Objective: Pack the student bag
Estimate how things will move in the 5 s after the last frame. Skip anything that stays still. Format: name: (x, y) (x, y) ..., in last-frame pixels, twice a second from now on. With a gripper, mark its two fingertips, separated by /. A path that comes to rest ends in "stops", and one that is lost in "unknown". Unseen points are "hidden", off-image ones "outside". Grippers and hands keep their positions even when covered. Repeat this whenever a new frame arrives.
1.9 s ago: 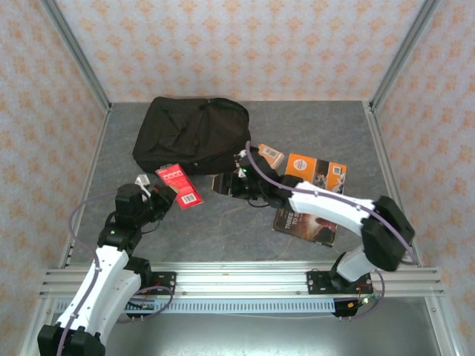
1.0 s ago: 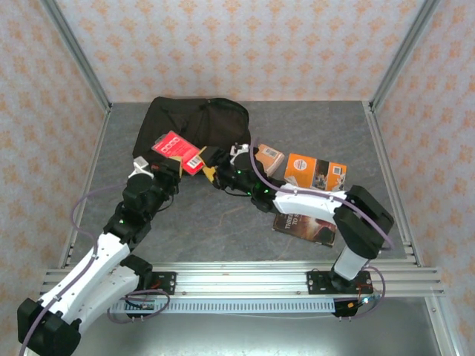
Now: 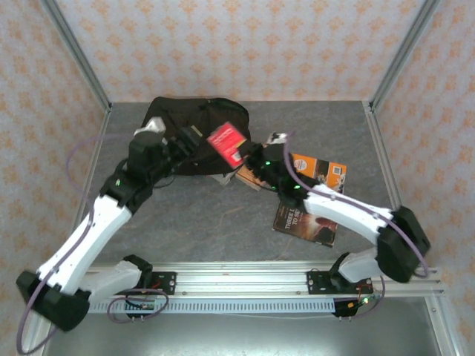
black backpack: (193, 136) (193, 136) (193, 136) (193, 136) (199, 139) (212, 148) (212, 148) (212, 149) (212, 151) (202, 151) (196, 145)
red stationery pack: (230, 145) (310, 142) (323, 160) (333, 175) (314, 181) (296, 179) (273, 158) (250, 142) (229, 141) (210, 140) (207, 149)
grey pen box: (227, 167) (227, 167) (227, 167) (227, 167) (227, 169) (228, 177) stops
left gripper: (196, 129)/(199, 145) (248, 136)/(233, 136) (249, 142)/(236, 140) (249, 146)/(239, 143) (240, 140)/(236, 140) (230, 145)/(227, 145) (231, 134)/(227, 136) (230, 125)/(227, 129) (225, 125)/(222, 130) (219, 125)/(217, 130) (189, 123)/(186, 125)
right gripper: (239, 149)/(242, 154) (311, 150)/(310, 156) (324, 167)/(322, 173) (334, 181)/(332, 187) (316, 185)/(315, 191) (301, 180)/(301, 186) (278, 157)/(279, 163) (256, 137)/(257, 143) (235, 135)/(237, 141) (217, 134)/(218, 140) (219, 114)/(222, 124)

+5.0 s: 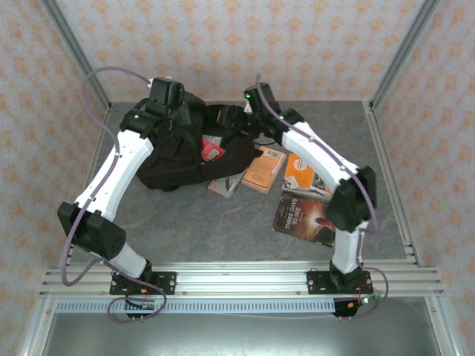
black backpack: (196, 145) (168, 136) stops
red stationery pack: (207, 149) (177, 141) (180, 147) hidden hidden hidden hidden hidden hidden hidden hidden
grey pen box: (228, 178) (228, 178) (228, 178) (228, 178) (228, 178) (228, 178) (228, 178) (229, 174) (232, 171) (233, 178) (229, 193)
left gripper: (189, 123)/(186, 125) (178, 115)/(174, 116) (197, 141)/(187, 144) (226, 170)/(223, 178) (237, 192)/(226, 187) (240, 197)/(226, 188) (240, 197)/(228, 190) (238, 191)/(235, 189) (236, 191)/(234, 190) (230, 199)/(227, 197) (221, 213)/(218, 210)
right gripper: (219, 114)/(222, 124) (246, 144)/(246, 153) (257, 148)/(256, 157) (268, 160)/(268, 170) (271, 166)/(271, 176) (274, 171)/(274, 181) (278, 174)/(278, 183) (277, 174)/(277, 183) (264, 168)/(269, 180) (247, 160)/(262, 178) (233, 175)/(248, 189)

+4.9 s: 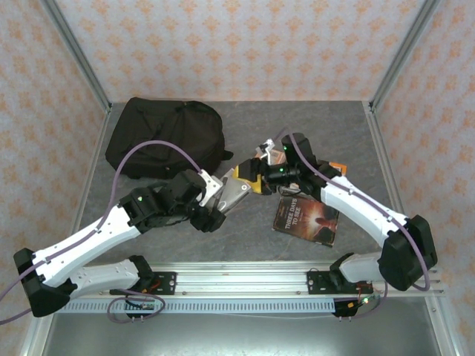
grey pen box: (229, 192) (230, 197) (231, 197) (252, 188) (269, 181) (271, 186) stops
left gripper: (221, 212)/(218, 209) (220, 216)/(217, 213) (224, 221)/(215, 211) (227, 177)/(215, 173) (228, 142)/(215, 142) (226, 141)/(213, 141) (225, 141)/(214, 141) (223, 137)/(215, 137) (218, 131)/(210, 130) (221, 142)/(209, 141) (221, 148)/(213, 146)
right gripper: (234, 172)/(251, 188) (228, 187)/(236, 196) (229, 190)/(233, 195) (253, 182)/(256, 186) (272, 176)/(274, 180) (273, 181)/(275, 185) stops

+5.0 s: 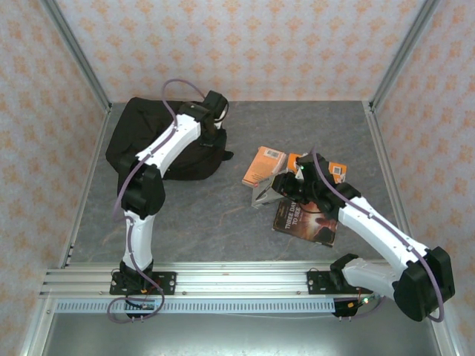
black backpack: (165, 138) (165, 138) (174, 145) (186, 165) (188, 169) (185, 168) stops
red stationery pack: hidden hidden (187, 153) (196, 168) (199, 176) (194, 173) hidden hidden hidden hidden hidden
grey pen box: (272, 189) (272, 189) (266, 176) (243, 156) (214, 164) (203, 158) hidden hidden hidden hidden hidden
left gripper: (221, 148)/(213, 146) (219, 143)/(214, 142) (205, 139)/(201, 139) (188, 148)/(185, 150) (181, 143)/(179, 147) (180, 144)/(177, 148) (193, 157)/(187, 161) (207, 171)/(197, 173) (215, 178)/(205, 181) (216, 175)/(209, 181) (216, 173)/(213, 182)
right gripper: (272, 183)/(275, 188) (272, 183)/(275, 188) (267, 170)/(270, 175) (247, 151)/(249, 156) (216, 156)/(219, 162) (198, 151)/(201, 158) (234, 156)/(238, 164) (271, 161)/(275, 170) (288, 164)/(294, 175) (276, 166)/(286, 177) (264, 167)/(278, 180)

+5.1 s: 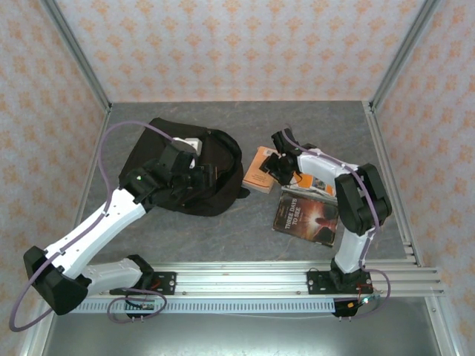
light orange paperback: (264, 170) (264, 170) (264, 170) (263, 169) (262, 169) (263, 166) (263, 163) (265, 146) (265, 140) stops
left gripper: (216, 172)/(214, 182) (216, 174)/(214, 184) (254, 163)/(250, 175) (264, 158)/(256, 166) (265, 154)/(254, 159) (259, 154)/(251, 160) (260, 152)/(250, 159) (252, 134)/(238, 150) (258, 123)/(243, 144) (260, 125)/(255, 131) (256, 123)/(252, 129)
right gripper: (261, 167)/(276, 180) (259, 163)/(274, 178) (269, 165)/(281, 180) (269, 163)/(281, 179) (268, 160)/(278, 178) (266, 157)/(275, 173) (268, 158)/(273, 167) (272, 144)/(276, 152) (272, 139)/(276, 147) (274, 139)/(281, 154) (284, 139)/(299, 158)

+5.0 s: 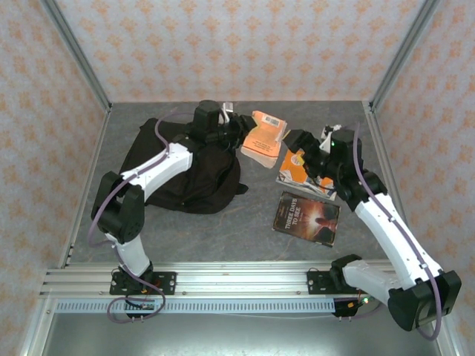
black backpack: (180, 167) (180, 167) (180, 167) (180, 167) (180, 167) (180, 167) (180, 167) (180, 167) (180, 167) (182, 168) (190, 177)
light orange paperback: (263, 139) (267, 139) (257, 131) (257, 131) (262, 136) (275, 147) (288, 158) (290, 164) (289, 167) (274, 171) (241, 175)
left gripper: (256, 123)/(252, 129) (258, 131)/(255, 136) (246, 127)/(246, 134) (245, 127)/(245, 134) (245, 133)/(243, 139) (247, 149)/(239, 153) (248, 165)/(235, 166) (239, 181)/(227, 179) (228, 192)/(218, 188) (214, 182)/(209, 180) (192, 179)/(188, 178)
right gripper: (284, 139)/(299, 158) (279, 143)/(285, 169) (282, 137)/(284, 160) (276, 139)/(276, 154) (275, 144)/(275, 153) (282, 152)/(282, 159) (290, 160)/(289, 166) (292, 165)/(292, 171) (291, 170)/(292, 175) (281, 171)/(282, 177) (254, 171)/(256, 177)

